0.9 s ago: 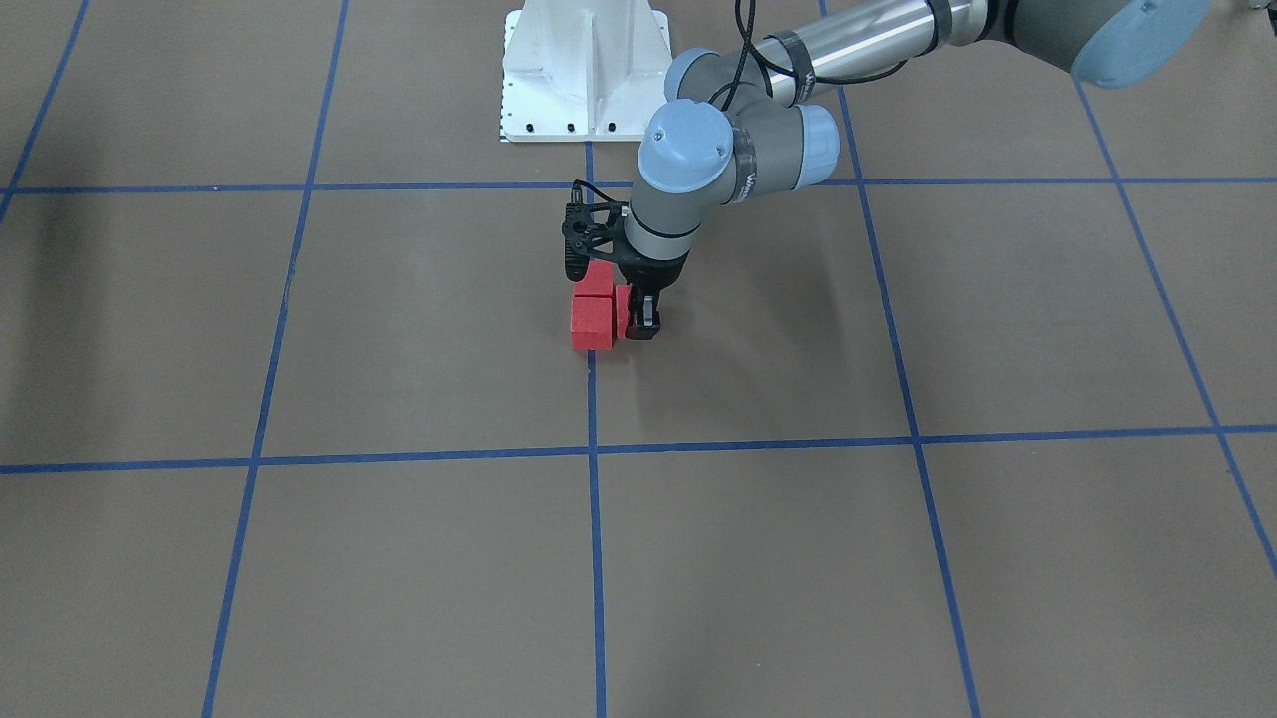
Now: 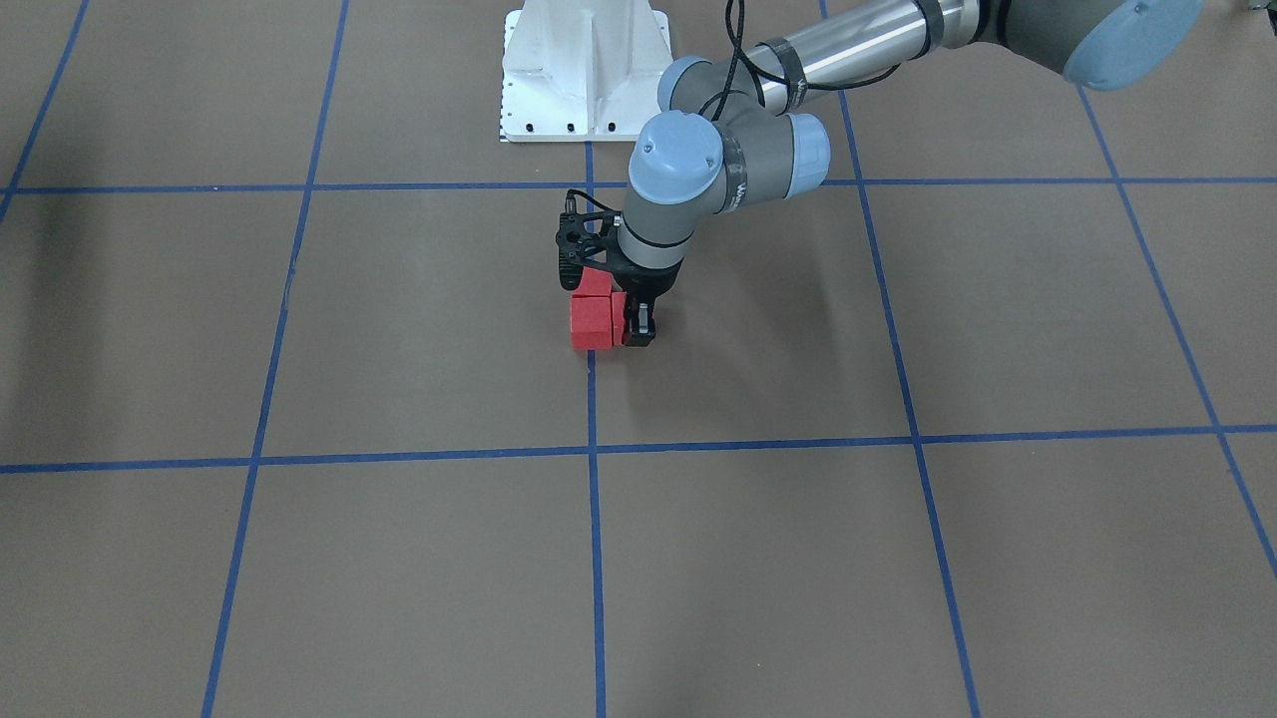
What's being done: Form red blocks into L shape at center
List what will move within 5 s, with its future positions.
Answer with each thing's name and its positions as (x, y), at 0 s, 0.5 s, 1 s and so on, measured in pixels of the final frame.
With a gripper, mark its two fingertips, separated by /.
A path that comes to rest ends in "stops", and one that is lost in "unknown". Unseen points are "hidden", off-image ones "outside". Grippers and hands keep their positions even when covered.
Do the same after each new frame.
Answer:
robot's left gripper: (627, 343)/(626, 309) (629, 344)/(628, 311) (629, 345)/(628, 311) (628, 344)/(627, 310) (625, 346)/(624, 313) (622, 349)/(622, 315) (621, 353)/(620, 309) (622, 358)/(620, 299) (628, 351)/(625, 292) (662, 348)/(653, 287) (814, 405)/(768, 343)

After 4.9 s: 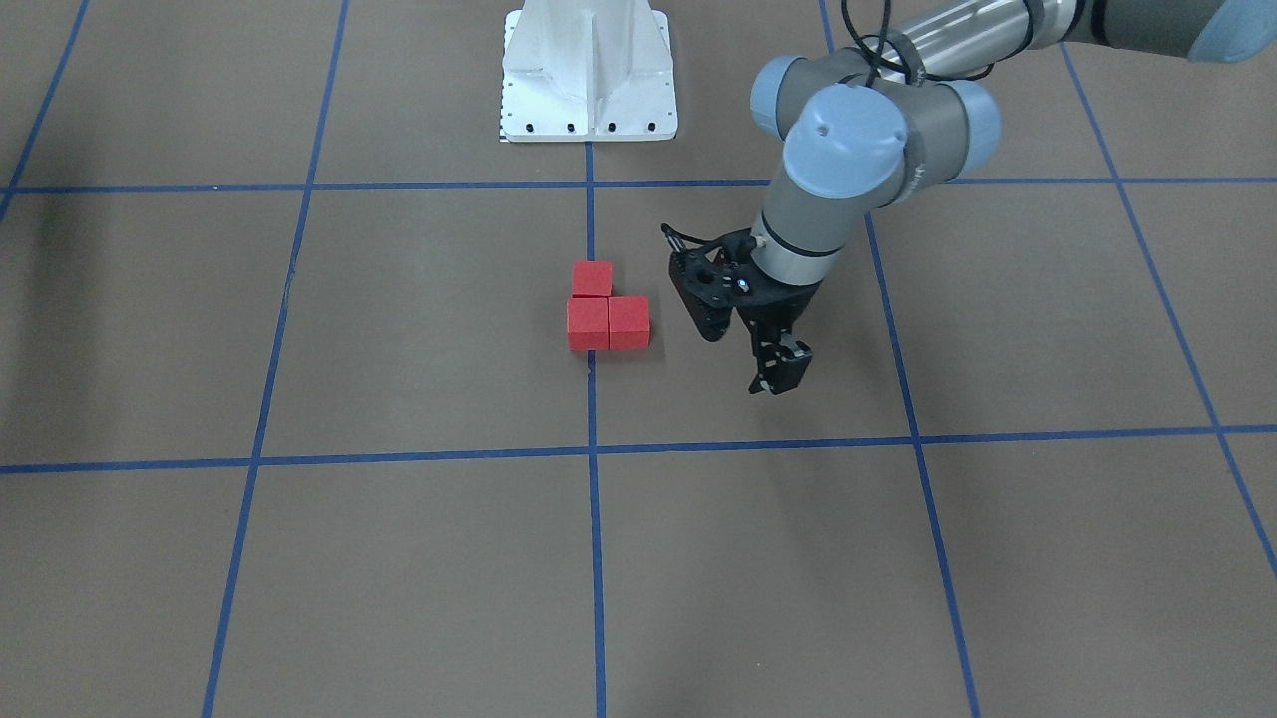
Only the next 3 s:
robot's left gripper: (753, 388)/(719, 324) (1024, 422)/(946, 375) (1269, 371)/(1186, 356) outside/(1268, 298) outside outside outside

